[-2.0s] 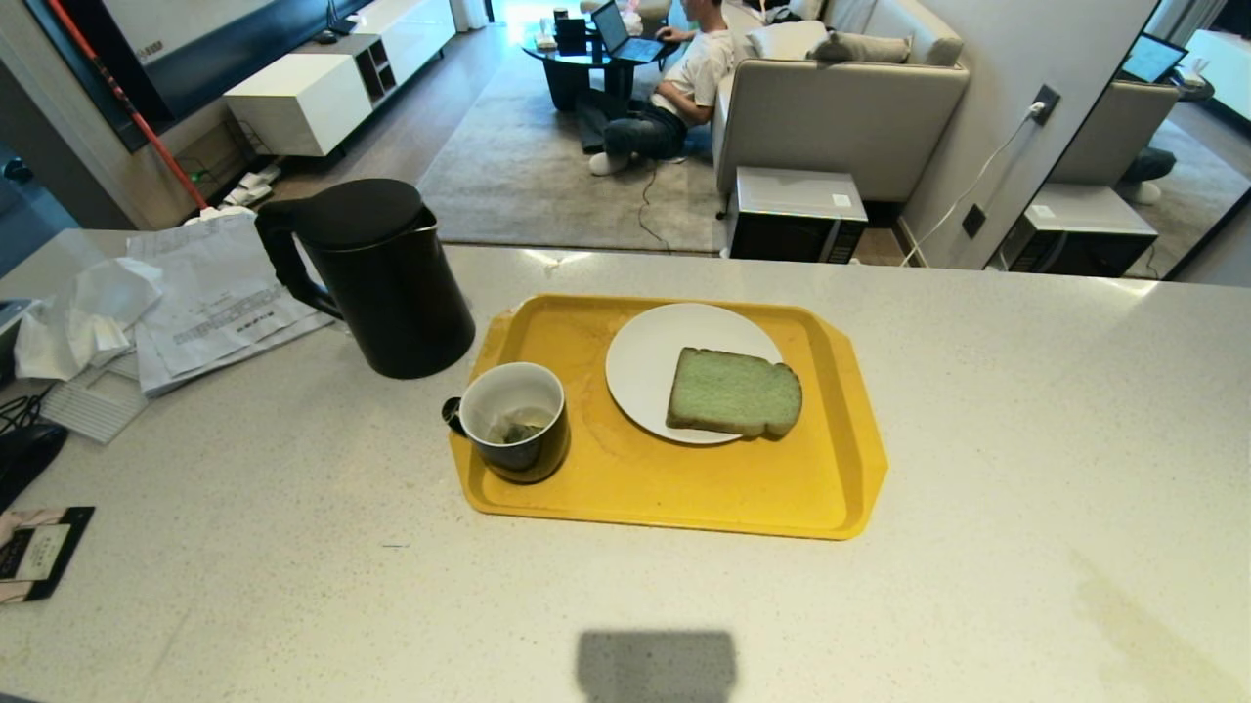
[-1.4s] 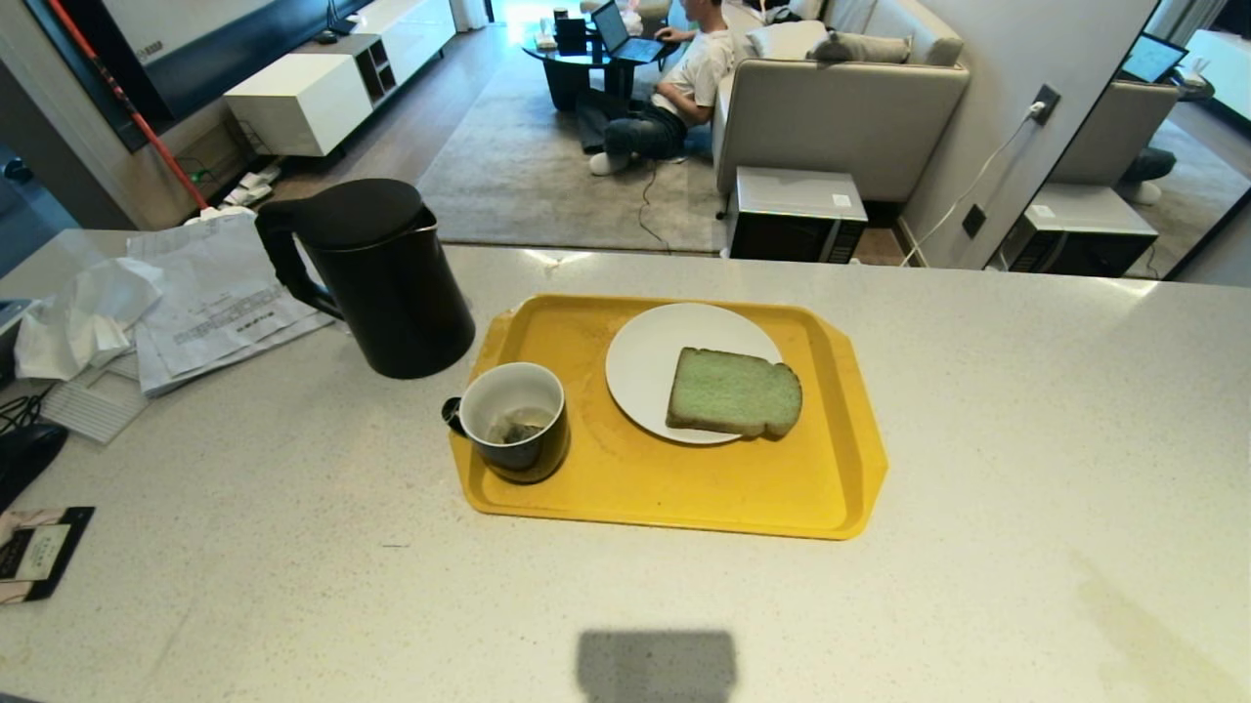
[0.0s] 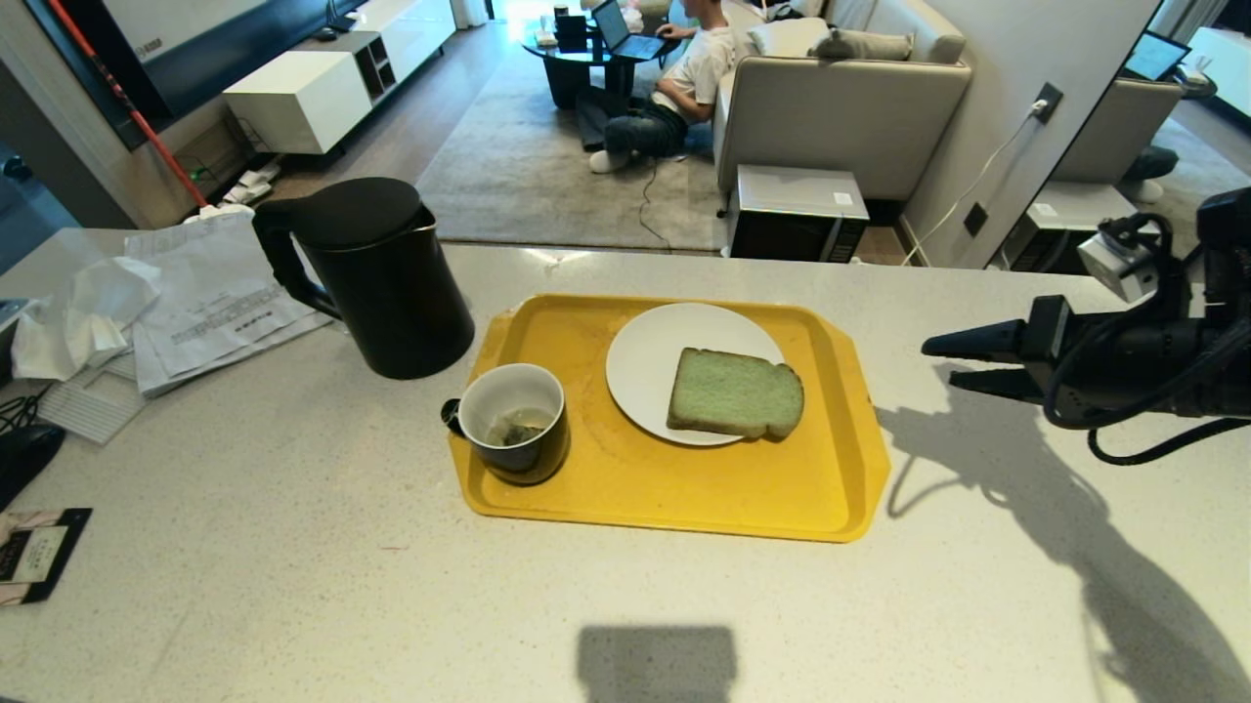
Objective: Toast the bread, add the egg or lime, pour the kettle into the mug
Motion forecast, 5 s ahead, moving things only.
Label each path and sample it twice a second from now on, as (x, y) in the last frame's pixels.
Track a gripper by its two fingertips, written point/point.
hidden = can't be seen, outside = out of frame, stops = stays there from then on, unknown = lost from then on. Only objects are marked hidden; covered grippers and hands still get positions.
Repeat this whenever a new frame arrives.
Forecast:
green bread slice: (733, 392) (733, 392) (733, 392) (733, 392) (733, 392) (732, 392) (729, 391) (733, 388) (749, 381) (778, 358) (843, 338)
robot's right gripper: (931, 349)/(959, 378) (837, 391)/(883, 431) (802, 398)/(852, 447) (758, 395)/(811, 444) (733, 396)/(788, 446) (726, 394)/(783, 443) (735, 398)/(776, 432) (775, 415)/(777, 417) (786, 404)/(787, 406) (820, 364)/(822, 366) (884, 353)/(886, 354)

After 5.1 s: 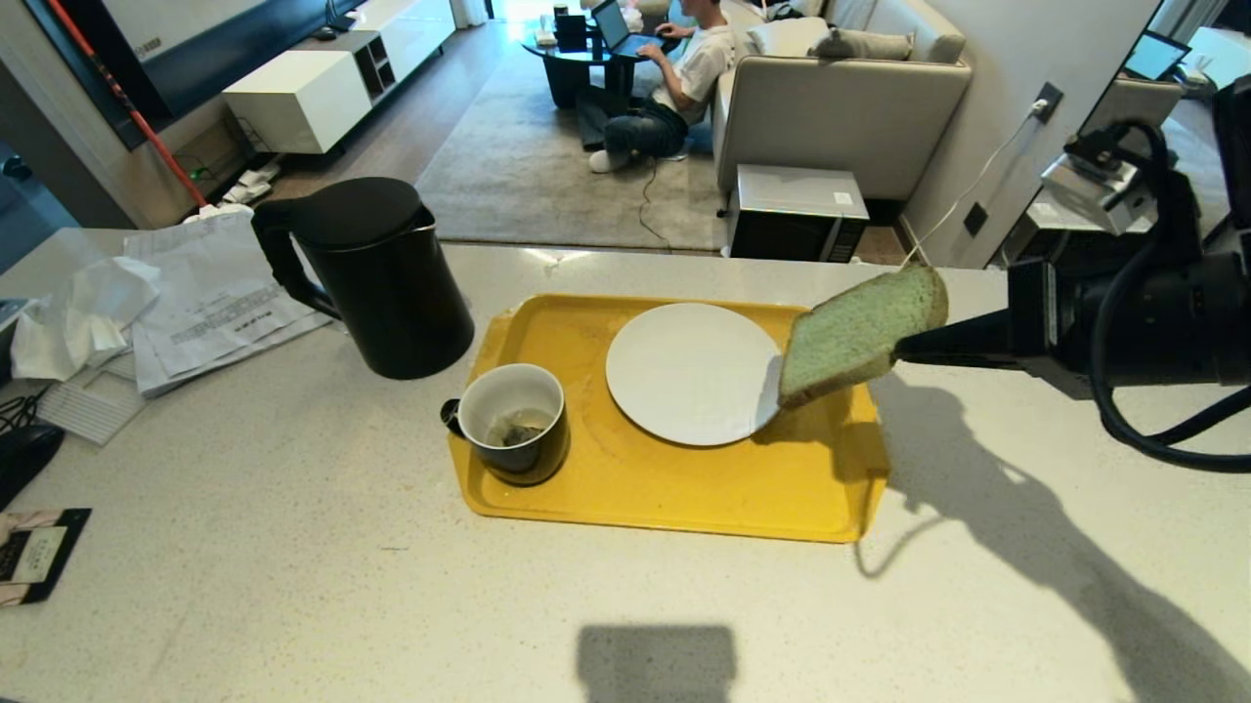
green bread slice: (862, 334) (950, 266) (1064, 263) (1175, 268) (1239, 289) (1240, 300) (1241, 297) (1242, 293) stops
robot's right gripper: (908, 350)/(910, 352) (1001, 285)/(1004, 286) (1138, 291)/(1142, 291) outside outside outside outside outside outside outside outside

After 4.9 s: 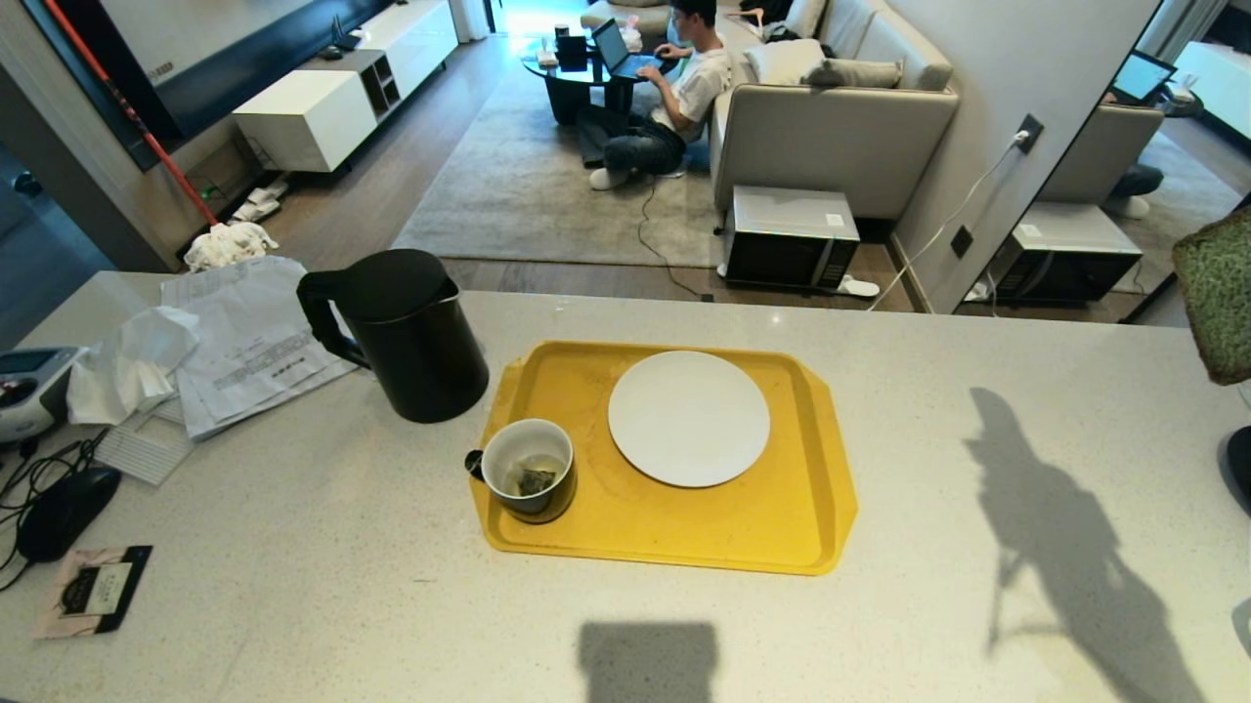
green bread slice: (1249, 291) (1249, 291) (1243, 291) (1245, 293) (1247, 269) (1188, 247) (1149, 272) (1113, 300) (1093, 318) (1085, 327) (1089, 334)
robot's right gripper: outside outside outside outside outside outside (1240, 294)/(1244, 292) (1199, 315)/(1202, 313) (1175, 332)/(1178, 330) (1165, 349)/(1168, 347) (1178, 361)/(1180, 360)

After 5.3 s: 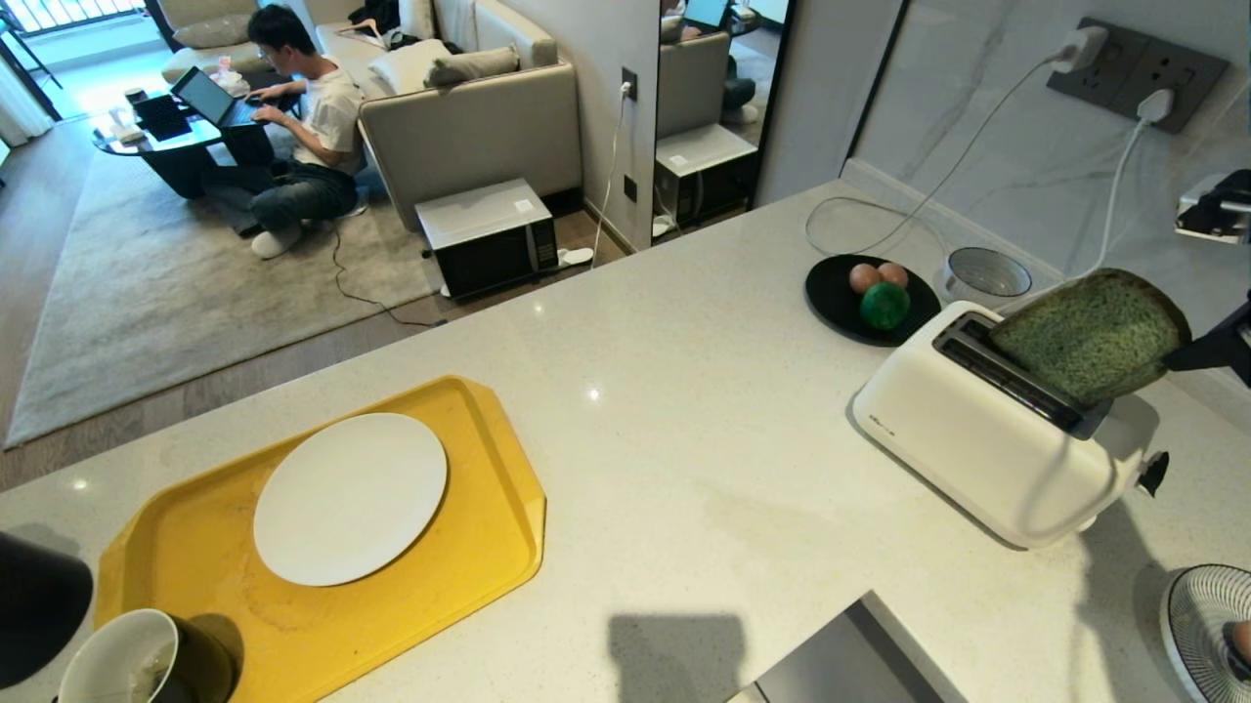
green bread slice: (1091, 338) (1083, 344) (1078, 343) (1060, 352) (1045, 363) stops
robot's right gripper: (1182, 367)/(1185, 365) (1168, 371)/(1170, 370) (1162, 365)/(1164, 363) (1163, 363)/(1165, 361) (1139, 377)/(1181, 347) (1134, 375)/(1210, 332) (1214, 359)/outside outside outside (1233, 505)/(1235, 505) (1201, 468)/(1202, 468)

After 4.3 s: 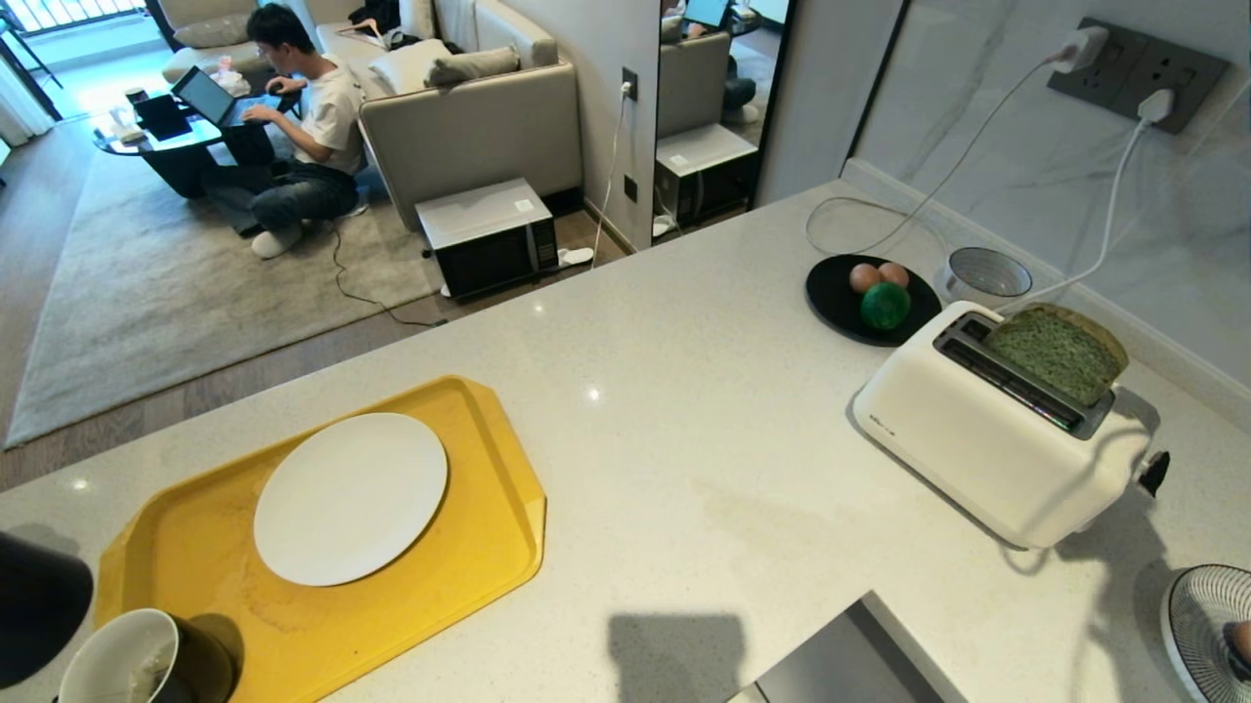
green bread slice: (1048, 363) (1048, 363) (1048, 363) (1048, 364) (1045, 368) (1038, 375) (1031, 384) stops
black toaster lever: (1153, 473) (1153, 473) (1153, 473) (1153, 473) (1146, 479) (1137, 486) (1126, 493) (1120, 498) stops
robot's right gripper: outside (1210, 483)/(1212, 483) (1193, 471)/(1194, 471) (1176, 475)/(1178, 475) (1161, 481)/(1163, 481) (1153, 492)/(1154, 492) (1140, 494)/(1142, 493) (1135, 501)/(1136, 501) stops

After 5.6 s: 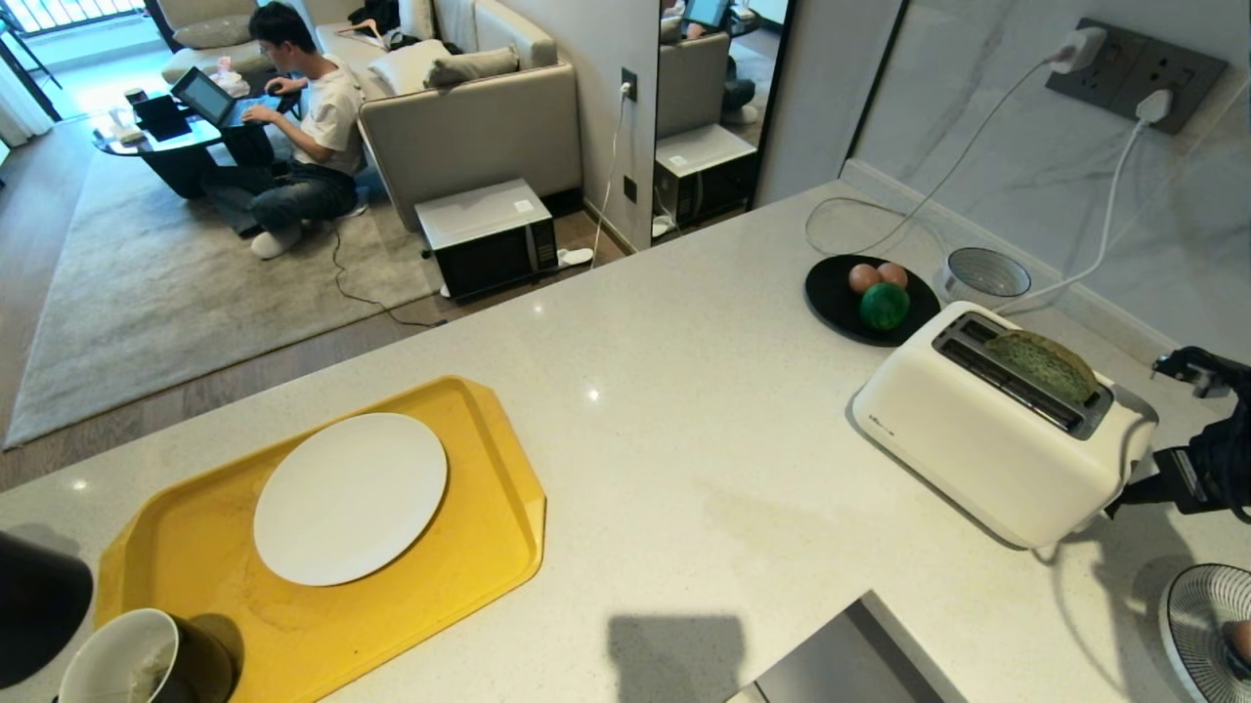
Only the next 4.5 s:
green bread slice: (1026, 391) (1026, 391) (1026, 391) (1026, 390) (1031, 382) (1041, 370) stops
black toaster lever: (1118, 500) (1118, 500) (1118, 500) (1119, 499) (1128, 492) (1143, 480) stops
robot's right gripper: (1127, 501)/(1129, 501) (1127, 500)/(1128, 500) (1127, 501)/(1129, 501) (1129, 500)/(1130, 500) (1138, 490)/(1139, 490) (1166, 466)/(1168, 466) (1202, 442)/(1204, 442) (1249, 390)/outside (1248, 331)/(1249, 331) (1221, 344)/(1248, 334)

